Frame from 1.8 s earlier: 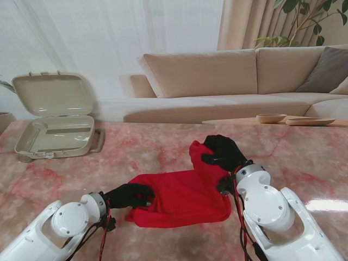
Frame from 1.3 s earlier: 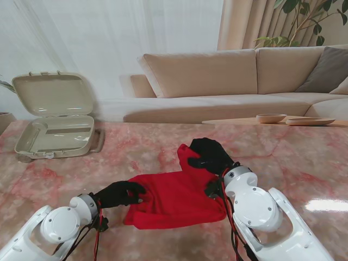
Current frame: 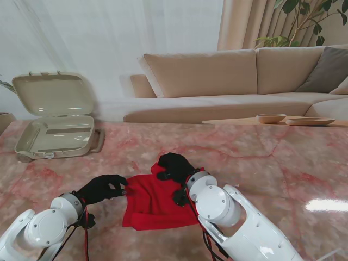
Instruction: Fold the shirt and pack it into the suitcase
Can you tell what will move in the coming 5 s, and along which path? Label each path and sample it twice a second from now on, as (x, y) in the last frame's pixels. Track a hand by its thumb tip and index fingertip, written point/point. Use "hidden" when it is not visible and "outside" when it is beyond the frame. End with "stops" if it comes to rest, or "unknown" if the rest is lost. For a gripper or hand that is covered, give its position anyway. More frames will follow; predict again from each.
red shirt: (165, 199) (165, 200) (164, 201) (164, 203) (164, 203) (164, 203) (163, 203) (164, 203) (170, 203) (184, 203) (189, 202)
left hand: (125, 192)/(127, 184) (121, 191)/(122, 182) (120, 191)/(121, 182) (120, 191)/(121, 183) (129, 191)/(131, 181) (141, 191)/(144, 180) (147, 199)/(152, 188) (147, 201)/(152, 191) (154, 199)/(160, 190) (166, 197)/(171, 188) (168, 196)/(173, 187)
right hand: (157, 176)/(159, 164) (148, 184)/(151, 173) (141, 188)/(146, 179) (137, 186)/(143, 183) (156, 185)/(163, 181) (179, 184)/(186, 180) (183, 190)/(190, 186) (183, 198)/(189, 193) (189, 201)/(195, 197) (203, 201)/(209, 197) (212, 201)/(219, 197)

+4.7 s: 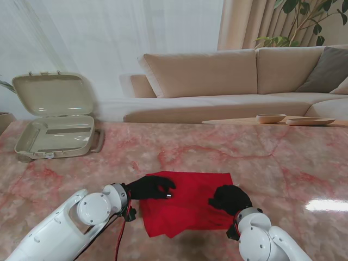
left hand: (171, 196)/(175, 188) (166, 196)/(171, 187) (162, 197)/(166, 187) (158, 197)/(163, 187) (159, 198)/(164, 188) (158, 198)/(163, 189) (158, 198)/(163, 189) (156, 197)/(161, 187) (154, 202)/(159, 192) (154, 207)/(160, 197) (162, 205)/(168, 196)
right hand: (209, 201)/(215, 197) (215, 201)/(223, 197) (220, 201)/(231, 197) (224, 201)/(237, 197) (222, 202)/(234, 199) (221, 203)/(230, 200) (222, 202)/(228, 198) (219, 195)/(224, 190) (215, 191)/(220, 185) (210, 188)/(215, 181) (202, 184)/(207, 177)

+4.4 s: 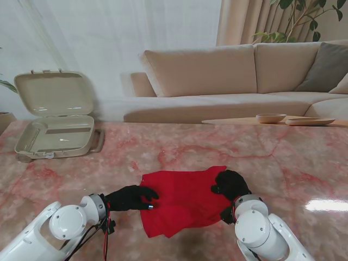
left hand: (152, 207)/(158, 197) (161, 205)/(167, 196) (169, 203)/(175, 195) (174, 202)/(180, 194) (175, 202)/(180, 194) (171, 202)/(175, 194) (164, 199)/(167, 190) (155, 192)/(157, 184) (150, 184)/(154, 175) (162, 178)/(167, 170) (170, 177)/(177, 170)
right hand: (212, 189)/(216, 182) (204, 185)/(208, 178) (196, 181)/(200, 174) (185, 183)/(189, 173) (174, 189)/(178, 178) (170, 191)/(173, 182) (166, 192)/(171, 185) (162, 192)/(169, 186) (164, 192)/(171, 187) (168, 200)/(175, 195) (171, 209)/(177, 203)

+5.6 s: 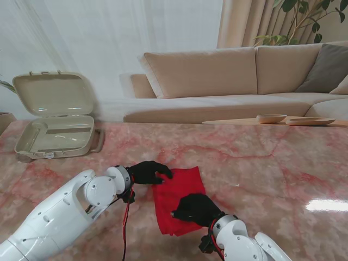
left hand: (163, 182)/(171, 177) (163, 182)/(170, 177) (164, 180)/(170, 174) (171, 173)/(176, 166) (175, 178)/(180, 172) (167, 185)/(173, 179) (162, 192)/(168, 186) (158, 200)/(165, 192) (155, 191)/(161, 184) (152, 186)/(157, 179) (152, 196)/(158, 189)
right hand: (171, 214)/(178, 208) (172, 214)/(179, 209) (173, 215)/(180, 210) (176, 218)/(183, 212) (178, 220)/(186, 215) (183, 218)/(191, 213) (189, 211)/(197, 206) (196, 203)/(203, 198) (194, 206)/(201, 201) (193, 209)/(200, 203) (194, 210)/(201, 204)

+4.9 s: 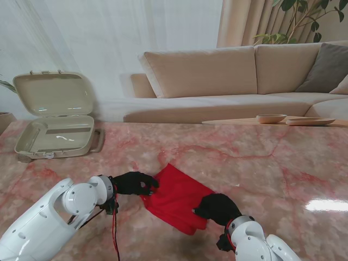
red shirt: (178, 199) (178, 205) (178, 209) stops
left hand: (152, 192)/(158, 187) (149, 207)/(156, 199) (146, 219)/(154, 211) (143, 218)/(151, 210) (132, 194)/(138, 183) (120, 171)/(122, 158) (100, 163)/(100, 148) (83, 161)/(83, 145) (78, 162)/(79, 145) (74, 163)/(76, 146) (72, 161)/(76, 147)
right hand: (192, 210)/(200, 205) (197, 207)/(204, 202) (198, 206)/(205, 201) (198, 206)/(205, 201) (202, 197)/(209, 192) (204, 189)/(210, 184) (198, 187)/(203, 183) (192, 188)/(197, 183) (190, 189)/(196, 184) stops

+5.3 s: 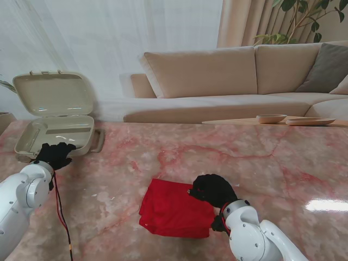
small beige suitcase: (57, 116) (57, 118) (56, 119) (58, 121) (68, 122) (82, 123) (99, 121) (113, 122) (124, 122) (134, 122) (142, 122)
left hand: (71, 160)/(76, 147) (71, 158)/(75, 150) (73, 158)/(77, 149) (80, 159)/(84, 150) (88, 163)/(93, 154) (103, 163)/(108, 154) (119, 163)/(124, 154) (132, 164)/(137, 155) (143, 165)/(148, 156) (152, 165)/(157, 157) (160, 165)/(165, 157)
right hand: (188, 191)/(194, 187) (188, 191)/(193, 187) (188, 191)/(193, 187) (188, 192)/(194, 187) (189, 192)/(195, 188) (190, 192)/(195, 188) (190, 193)/(196, 188) (191, 193)/(197, 188) (193, 194)/(199, 189) stops

